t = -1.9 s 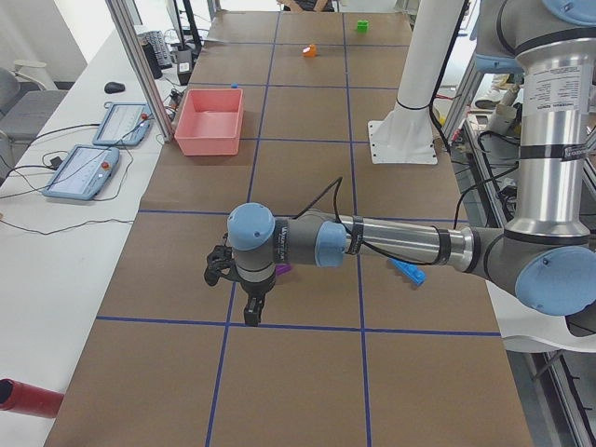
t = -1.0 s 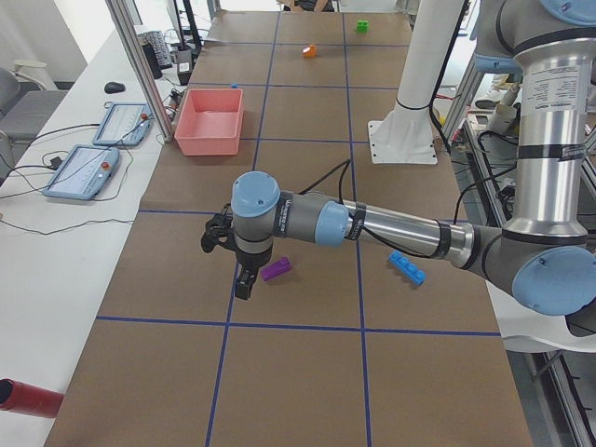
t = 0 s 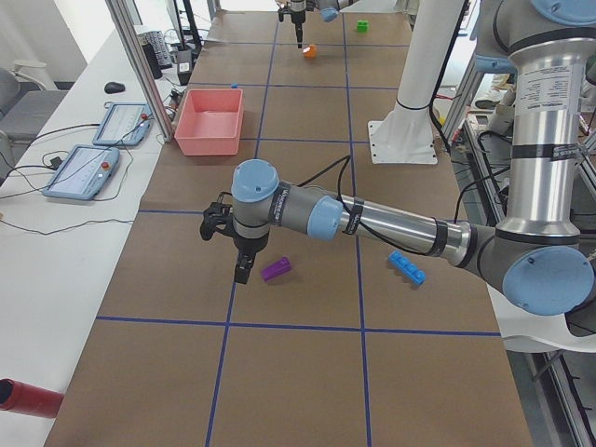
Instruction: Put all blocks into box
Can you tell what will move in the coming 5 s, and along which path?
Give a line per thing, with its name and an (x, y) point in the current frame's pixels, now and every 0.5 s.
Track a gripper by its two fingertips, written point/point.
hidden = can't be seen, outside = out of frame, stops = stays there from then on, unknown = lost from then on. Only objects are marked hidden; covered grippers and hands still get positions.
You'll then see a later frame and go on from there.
purple block: (276, 269) (276, 269) (276, 269) (276, 269) (276, 269) (276, 269) (276, 269) (276, 269) (281, 265) (286, 261) (278, 226)
orange block: (309, 51) (309, 51) (309, 51) (308, 51) (293, 32) (269, 17) (244, 13) (230, 20) (221, 33) (212, 47) (210, 66)
robot's left gripper: (243, 280)/(254, 250) (243, 279)/(253, 249) (243, 279)/(253, 249) (249, 275)/(256, 246) (269, 269)/(268, 242) (267, 274)/(262, 249) (262, 279)/(257, 256) (270, 282)/(265, 260) (276, 277)/(272, 260) (292, 262)/(289, 254) (282, 229)/(280, 221)
robot's right gripper: (301, 49)/(300, 41) (309, 56)/(308, 47) (312, 57)/(312, 49) (311, 55)/(311, 52) (301, 38)/(301, 35) (274, 20)/(274, 19) (245, 17)/(246, 15) (230, 29)/(232, 26) (219, 44)/(220, 41) (211, 58)/(212, 54) (208, 89)/(208, 85)

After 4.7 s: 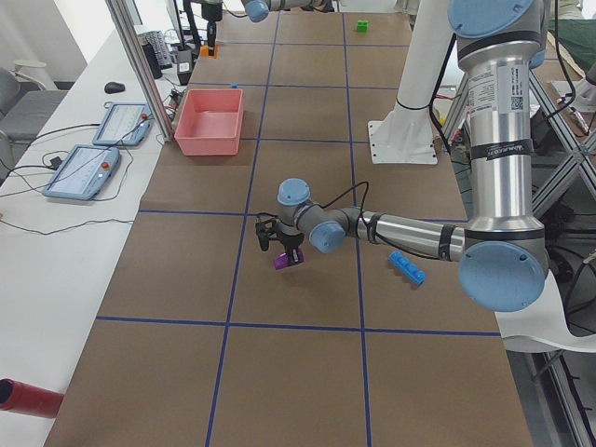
purple block: (288, 260) (273, 210) (258, 160) (243, 110) (232, 107) (220, 106) (208, 104) (209, 113) (211, 123) (211, 128) (211, 128)
orange block: (209, 51) (211, 74) (214, 96) (217, 119) stops
robot's left gripper: (293, 253)/(291, 245) (273, 212)/(271, 204) (254, 153)/(251, 145) (241, 102)/(238, 95) (219, 90)/(216, 82) (213, 96)/(210, 89) (211, 110)/(208, 103) (213, 111)/(211, 105) (213, 111)/(211, 104) (217, 112)/(211, 94) (221, 104)/(216, 87)
robot's right gripper: (208, 67)/(208, 63) (210, 96)/(210, 92) (214, 107)/(213, 100) (206, 86)/(208, 77) (217, 63)/(217, 54) (234, 73)/(233, 62) (241, 82)/(238, 71) (240, 90)/(237, 80) (239, 94)/(236, 84) (235, 89)/(234, 85) (226, 73)/(225, 69)

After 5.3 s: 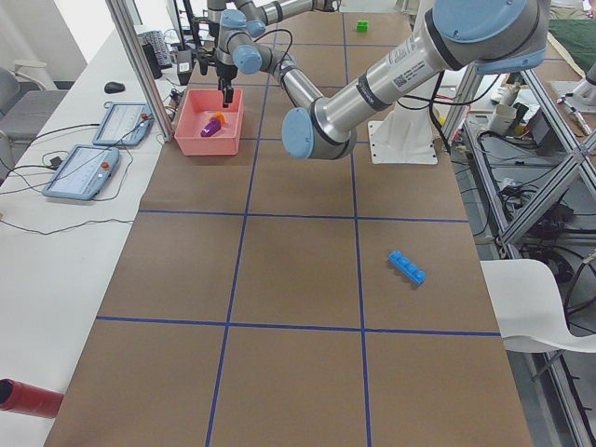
small blue block: hidden hidden (207, 97) (201, 116) (197, 125) stops
robot's left gripper: (232, 121)/(230, 105) (268, 178)/(271, 160) (305, 205)/(310, 186) (343, 228)/(349, 207) (369, 244)/(377, 224) (383, 258)/(390, 238) (389, 264)/(397, 245) (397, 268)/(406, 248) (401, 272)/(410, 253) (401, 272)/(409, 254) (404, 265)/(407, 258)
robot's right gripper: (216, 66)/(216, 62) (208, 77)/(208, 73) (208, 96)/(209, 92) (209, 100)/(211, 93) (214, 89)/(218, 79) (237, 69)/(240, 58) (263, 53)/(264, 41) (274, 43)/(272, 30) (285, 33)/(282, 20) (295, 23)/(290, 11) (304, 15)/(297, 4)

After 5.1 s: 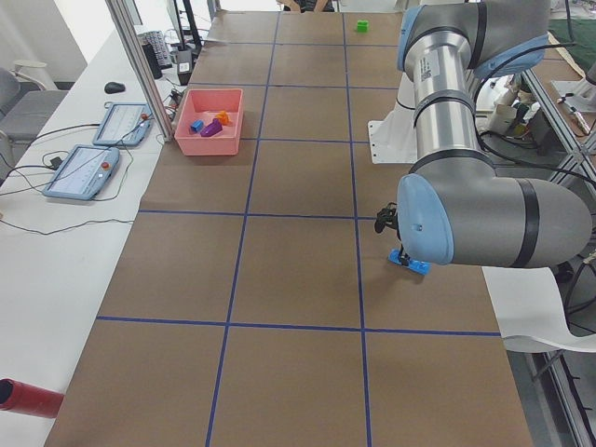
long blue block: (409, 262) (391, 234) (374, 206) (332, 178) (285, 150) (250, 129) (239, 122) (224, 116) (202, 112) (200, 110) (203, 116)
green block: (362, 26) (362, 26) (362, 26) (362, 26) (362, 26) (362, 26) (362, 27) (360, 27) (357, 28) (353, 27) (332, 21)
robot's left gripper: (404, 263)/(407, 256) (403, 242)/(406, 234) (371, 207)/(372, 198) (314, 166)/(315, 157) (270, 147)/(271, 138) (248, 135)/(248, 126) (237, 126)/(238, 118) (213, 118)/(213, 110) (196, 116)/(196, 109) (199, 113)/(199, 106) (206, 116)/(206, 107)
robot's right gripper: (305, 13)/(298, 2) (315, 11)/(308, 2) (323, 15)/(316, 6) (332, 21)/(325, 13) (352, 24)/(347, 16) (361, 28)/(358, 21) (363, 29)/(360, 23) (361, 30)/(360, 27) (357, 30)/(356, 27) (353, 30)/(352, 28) (339, 19)/(339, 17)

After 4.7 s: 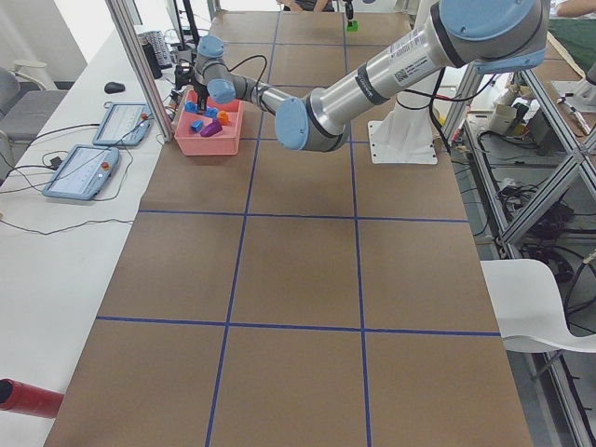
long blue block: (201, 110) (205, 119) (208, 129) (210, 136) stops
green block: (352, 26) (322, 18) (292, 10) (265, 13) (244, 43) (224, 74) (221, 90) (222, 102) (223, 111) stops
robot's left gripper: (201, 114)/(201, 107) (207, 117)/(208, 103) (208, 109)/(209, 92) (202, 133)/(208, 117) (206, 193)/(219, 176) (225, 230)/(242, 212) (234, 240)/(251, 222) (228, 252)/(244, 231) (215, 287)/(236, 262) (224, 313)/(243, 284) (225, 320)/(245, 292)
robot's right gripper: (350, 27)/(349, 26) (330, 14)/(330, 13) outside (260, 14)/(261, 12) (233, 54)/(234, 51) (218, 78)/(218, 75) (215, 86)/(215, 81) (211, 74)/(211, 65) (234, 42)/(232, 35) (274, 28)/(271, 21) (289, 15)/(286, 8)

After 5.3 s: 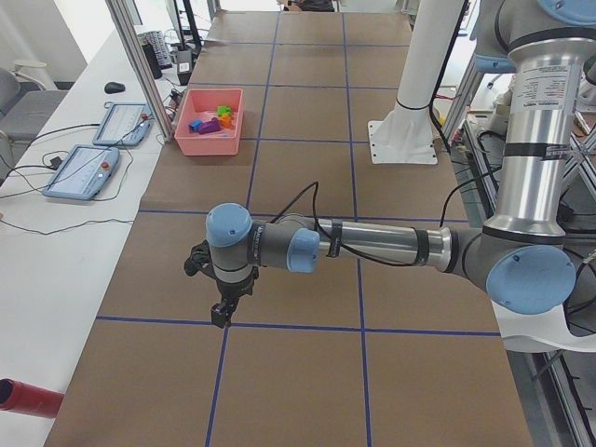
robot's left gripper: (228, 323)/(248, 295) (235, 331)/(254, 302) (240, 340)/(258, 309) (240, 333)/(257, 303) (243, 330)/(259, 299) (244, 333)/(260, 302) (244, 333)/(259, 302) (244, 333)/(258, 301) (245, 331)/(255, 298) stops
robot's right gripper: (292, 5)/outside (307, 5)/outside (308, 7)/(307, 1) (303, 7)/outside stops

